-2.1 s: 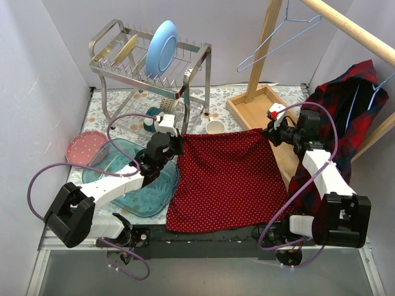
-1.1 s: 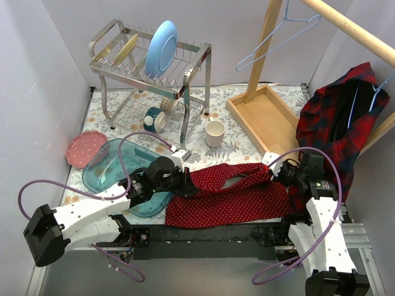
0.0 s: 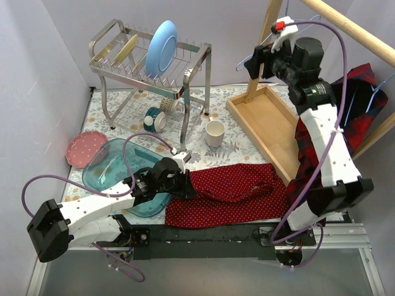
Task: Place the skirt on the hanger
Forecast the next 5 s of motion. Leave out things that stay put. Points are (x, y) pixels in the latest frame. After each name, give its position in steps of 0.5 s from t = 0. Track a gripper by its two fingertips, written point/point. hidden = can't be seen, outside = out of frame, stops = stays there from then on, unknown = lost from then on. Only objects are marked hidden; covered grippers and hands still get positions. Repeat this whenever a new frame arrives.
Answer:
light blue wire hanger: (280, 37) (284, 33) (286, 35) (287, 39) (284, 52) (275, 75) (264, 107) (253, 144) (250, 163) (245, 171) (228, 184)
robot's left gripper: (197, 193)/(197, 193) (197, 194)/(197, 194) (197, 194)/(197, 194) (197, 194)/(197, 194) (197, 194)/(197, 194) (198, 191)/(198, 191) (200, 186)/(200, 186) (200, 182)/(200, 182) (196, 183)/(197, 183) (188, 177)/(198, 179) (170, 167)/(183, 172)
robot's right gripper: (245, 62)/(262, 56) (258, 45)/(276, 48) (274, 44)/(284, 47) (283, 44)/(283, 44) (291, 34)/(291, 34) (281, 76)/(281, 76) (272, 121)/(272, 121) (274, 157)/(274, 157) (271, 174)/(271, 174) (262, 172)/(262, 172) (247, 184)/(247, 184)

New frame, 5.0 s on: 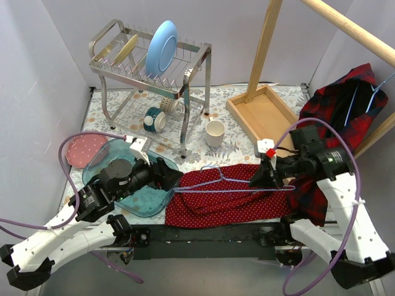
red polka-dot skirt: (228, 195) (228, 195) (228, 195) (228, 195) (228, 195) (228, 195) (228, 195) (228, 196) (225, 201) stops
light blue wire hanger: (228, 184) (224, 198) (224, 195) (225, 189) (225, 189) (226, 189) (227, 188) (228, 187) (234, 179) (236, 176) (236, 176)
robot's left gripper: (170, 167)/(183, 173) (183, 172)/(191, 188) (187, 184)/(191, 199) (196, 194)/(201, 207) (198, 204)/(200, 219) (196, 207)/(196, 219) (196, 208)/(196, 210) (200, 195)/(200, 196) (183, 189)/(183, 189) (174, 184)/(179, 202) (222, 185)/(225, 202)
robot's right gripper: (247, 184)/(247, 184) (241, 194)/(241, 194) (237, 189)/(237, 189) (237, 184)/(237, 184) (238, 184)/(238, 184) (239, 184)/(239, 184) (239, 184)/(239, 184) (241, 182)/(241, 182) (248, 175)/(248, 175) stops

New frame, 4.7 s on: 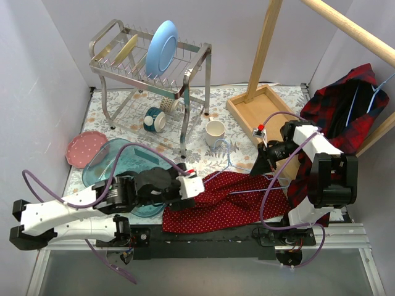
robot's left gripper: (189, 177)/(193, 196) (221, 189)/(225, 204) (227, 184)/(232, 197) (226, 190)/(227, 195) (228, 192)/(229, 194) (234, 187)/(236, 193) (232, 188)/(234, 195) (231, 192)/(232, 194) (234, 189)/(234, 189) (237, 181)/(237, 181) (237, 193)/(237, 193)

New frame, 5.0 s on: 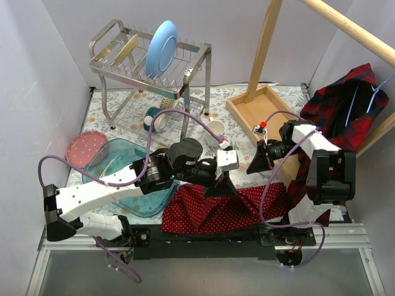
red polka-dot skirt: (224, 208) (238, 188) (251, 169) (256, 164) (257, 163) (259, 160) (258, 159) (253, 160) (258, 155) (270, 141) (290, 117)
light blue wire hanger: (233, 172) (238, 154) (252, 140) (262, 133) (263, 131) (264, 129) (264, 128) (265, 127) (270, 123) (287, 108) (315, 81)
robot's left gripper: (238, 194)/(238, 194) (237, 199)/(237, 203) (217, 168)/(224, 191) (191, 153)/(208, 166) (196, 145)/(207, 151) (205, 145)/(212, 149) (212, 141)/(213, 142) (200, 135)/(200, 135) (191, 141)/(200, 148) (169, 145)/(184, 158) (167, 150)/(182, 163)
robot's right gripper: (246, 171)/(246, 171) (254, 154)/(254, 154) (267, 141)/(267, 141) (279, 137)/(279, 137) (280, 136)/(280, 136) (280, 133)/(280, 133) (279, 133)/(279, 133) (282, 130)/(282, 130) (283, 129)/(283, 129) (300, 118)/(300, 118) (325, 89)/(325, 89)

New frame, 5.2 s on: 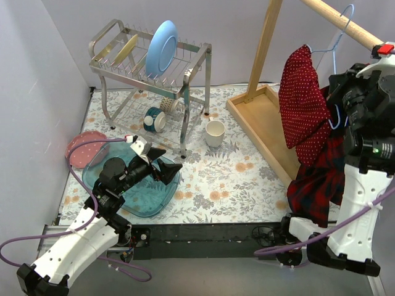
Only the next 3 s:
red polka-dot skirt: (303, 104) (306, 109) (306, 112) (304, 102) (303, 101) (305, 106) (304, 106)
light blue wire hanger: (330, 68) (331, 71) (327, 74) (317, 71) (315, 71) (321, 73) (321, 74)
robot's left gripper: (166, 150)/(182, 163) (166, 150)/(182, 163) (166, 150)/(182, 163) (166, 150)/(182, 163) (145, 134)/(164, 143) (134, 134)/(154, 141) (132, 136)/(152, 143)
robot's right gripper: (334, 75)/(334, 75) (337, 75)/(337, 75) (323, 79)/(332, 82) (313, 92)/(350, 83) (279, 117)/(305, 92) (294, 109)/(328, 94) (298, 109)/(334, 96)

